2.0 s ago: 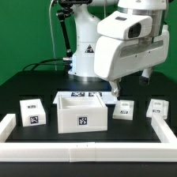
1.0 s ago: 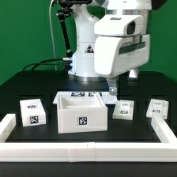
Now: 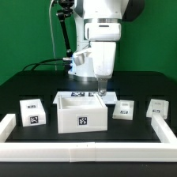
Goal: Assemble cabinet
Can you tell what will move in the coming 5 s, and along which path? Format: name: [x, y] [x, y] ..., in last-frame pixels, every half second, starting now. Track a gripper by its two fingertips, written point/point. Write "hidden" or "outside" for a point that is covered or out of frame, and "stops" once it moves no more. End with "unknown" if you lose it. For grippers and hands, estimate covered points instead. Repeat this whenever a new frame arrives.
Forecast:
white cabinet body: [82, 114] [82, 114] [82, 114] [82, 114] [82, 114] [81, 113] [79, 112] [80, 112] [86, 116] [101, 122] [108, 124]
gripper: [101, 95]/[98, 88] [98, 96]/[95, 90] [87, 97]/[83, 90] [87, 98]/[84, 91] [87, 106]/[84, 98] [87, 109]/[85, 102] [86, 106]/[86, 105] [86, 105]/[86, 105] [92, 111]/[92, 110] [113, 117]/[113, 116] [117, 117]/[117, 116]

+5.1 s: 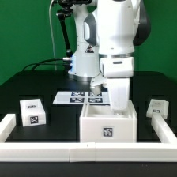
white cabinet body: [108, 124] [132, 129] [135, 131] [137, 131] stops
white cabinet door: [158, 109] [158, 109] [158, 109] [158, 109] [158, 109] [158, 109] [158, 109] [158, 109] [158, 109] [158, 109] [152, 105]
gripper: [121, 117]/[121, 117] [137, 121]/[137, 121] [141, 123]/[140, 121] [140, 126]/[136, 116] [138, 106]/[140, 96] [153, 104]/[156, 96] [156, 105]/[159, 97] [157, 108]/[159, 100] [157, 107]/[158, 104] [158, 106]/[158, 105] [153, 101]/[153, 100]

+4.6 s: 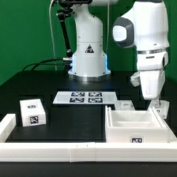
white cabinet door: [158, 109] [150, 104] [142, 99] [139, 98] [139, 99] [139, 99] [138, 100] stops
gripper: [158, 106]/[158, 105] [150, 98]/[150, 97] [140, 95]/[140, 95] [138, 95]/[138, 94] [137, 96]/[137, 95] [137, 96]/[137, 96] stops

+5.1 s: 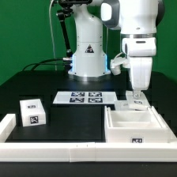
white cabinet door: [138, 101] [137, 100] [137, 100] [139, 103] [140, 106] [141, 107] [143, 112] [145, 116] [146, 119] stops
gripper: [137, 97]/[136, 96] [135, 97]/[135, 96] [136, 97]/[135, 97] [137, 100]/[136, 99] [139, 103]/[138, 102] [139, 104]/[139, 103] [140, 108]/[140, 107] [142, 114]/[142, 113] [143, 116]/[143, 114] [142, 115]/[140, 111] [139, 99]/[140, 92]

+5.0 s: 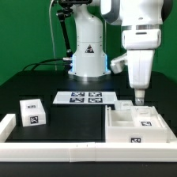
white cabinet door: [126, 110] [126, 110] [126, 110] [126, 110] [126, 110] [126, 110] [125, 110] [123, 104] [120, 95] [119, 96] [117, 97]
gripper: [139, 99]/[140, 92] [130, 94]/[129, 87] [130, 98]/[128, 90] [129, 103]/[127, 96] [127, 108]/[126, 100] [127, 107]/[126, 103] [127, 106]/[127, 105] [125, 97]/[125, 97] [119, 92]/[119, 91] [119, 93]/[119, 92] [119, 93]/[119, 93]

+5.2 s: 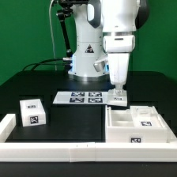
white cabinet door: [117, 98] [117, 98] [117, 99] [119, 101] [119, 101] [118, 102] [117, 102] [117, 103] [117, 104] [117, 106] [118, 107]
gripper: [119, 94]/[119, 93] [119, 95]/[119, 94] [119, 95]/[119, 94] [120, 96]/[120, 96] [120, 97]/[120, 96] [120, 98]/[120, 97] [118, 98]/[118, 98] [118, 99]/[118, 98] [117, 101]/[117, 100] [117, 101]/[117, 100] [118, 102]/[118, 101]

